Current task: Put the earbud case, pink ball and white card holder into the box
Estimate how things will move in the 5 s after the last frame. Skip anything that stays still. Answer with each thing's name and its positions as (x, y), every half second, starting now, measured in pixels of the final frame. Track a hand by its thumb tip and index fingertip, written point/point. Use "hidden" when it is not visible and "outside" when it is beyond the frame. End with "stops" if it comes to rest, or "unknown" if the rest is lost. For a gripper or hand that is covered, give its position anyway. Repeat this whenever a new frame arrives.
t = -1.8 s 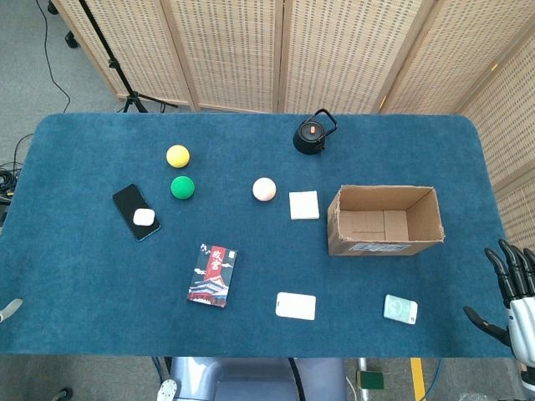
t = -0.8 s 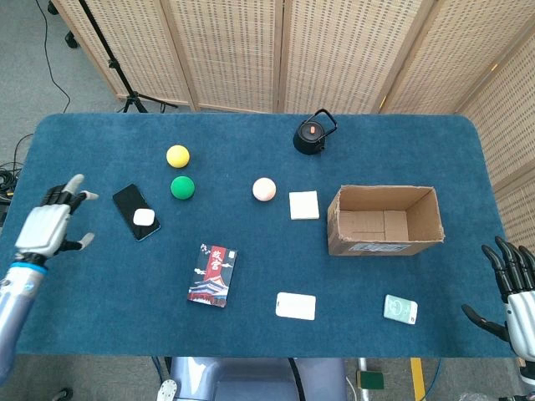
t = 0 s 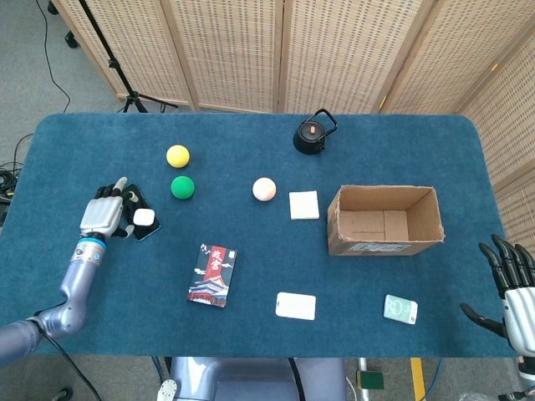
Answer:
white earbud case: (144, 217) (144, 217) (144, 219) (164, 217) (220, 250) (251, 251) (261, 256) stops
left robot hand: (132, 226)/(136, 200) (141, 231)/(145, 205) (142, 230)/(146, 207) (160, 228)/(167, 204) (212, 259)/(226, 237) (243, 261)/(257, 239) (242, 254)/(259, 212) (169, 237)/(174, 178) (72, 244)/(50, 179) (37, 260)/(5, 192) (28, 256)/(1, 195)
right robot hand: (461, 305)/(480, 244) (462, 303)/(481, 242) (462, 304)/(481, 243) (461, 305)/(480, 244) (463, 304)/(482, 243) (465, 303)/(486, 241) (466, 302)/(486, 240) (460, 299)/(475, 238) (411, 296)/(402, 240) (323, 295)/(282, 248) (290, 278)/(260, 237)

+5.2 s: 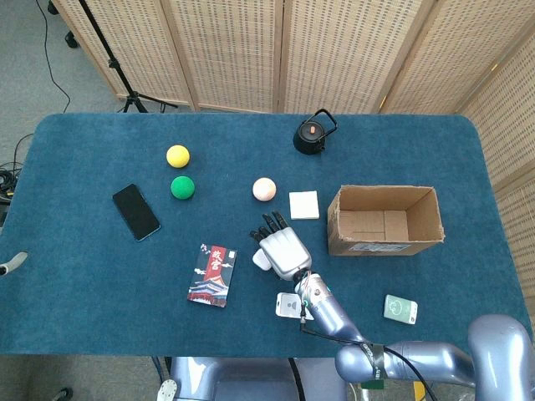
white earbud case: (264, 259) (264, 259) (264, 259) (265, 261) (258, 260) (268, 221) (349, 192) (374, 211) hidden hidden (364, 236)
left robot hand: (25, 254)/(0, 196) (32, 256)/(0, 192) (35, 256)/(5, 188) (36, 256)/(6, 187) (37, 256)/(8, 188) (39, 257)/(12, 190) (43, 258)/(17, 190) (46, 260)/(22, 192) (47, 260)/(23, 192) (48, 260)/(27, 192) (46, 254)/(22, 188)
right robot hand: (278, 271)/(252, 233) (275, 272)/(254, 236) (273, 272)/(254, 243) (273, 272)/(255, 247) (267, 273)/(250, 246) (277, 236)/(262, 204) (352, 209)/(345, 175) (375, 226)/(369, 195) (355, 223)/(339, 168) (299, 206)/(281, 152) (271, 210)/(254, 162)

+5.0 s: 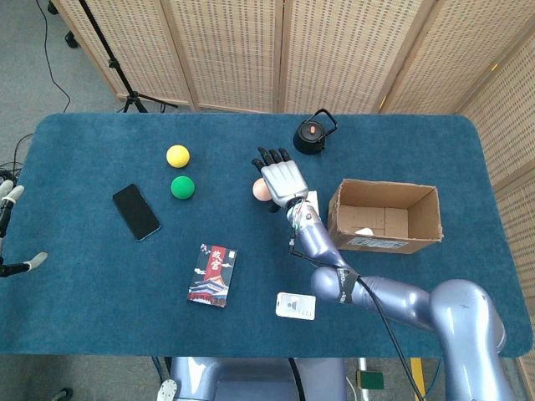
pink ball: (264, 190) (264, 190) (265, 195) (253, 190) (245, 174) (344, 185) (371, 211) (352, 223) (346, 223) (350, 230) (354, 229)
left robot hand: (46, 254)/(22, 188) (43, 251)/(19, 185) (43, 249)/(18, 183) (45, 250)/(22, 185) (52, 255)/(33, 189) (64, 258)/(51, 193) stops
right robot hand: (271, 210)/(254, 162) (270, 210)/(255, 170) (267, 210)/(256, 181) (255, 205)/(244, 175) (247, 191)/(234, 159) (346, 202)/(334, 169) (374, 226)/(362, 196) (372, 241)/(349, 193) (351, 306)/(314, 272) (336, 321)/(299, 289) (323, 325)/(289, 290)

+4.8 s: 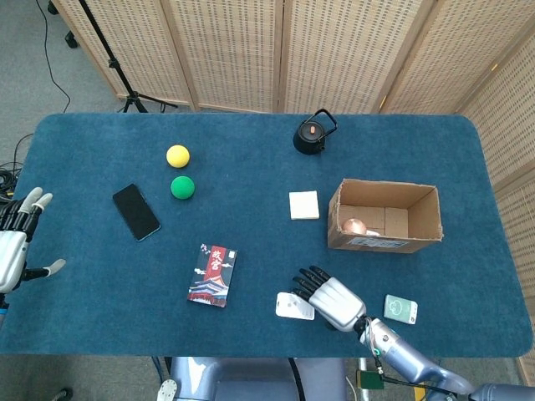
white card holder: (296, 306) (296, 306) (295, 304) (294, 302) (293, 302) (293, 302) (294, 303) (292, 287) (299, 252) (340, 200) (356, 201)
right robot hand: (328, 325)/(293, 291) (315, 324)/(283, 290) (309, 319)/(279, 283) (307, 316)/(278, 279) (306, 315)/(278, 281) (305, 316)/(282, 283) (304, 317)/(282, 286) (303, 302)/(283, 269) (311, 269)/(293, 232) (347, 218)/(338, 179) (361, 219)/(355, 180)

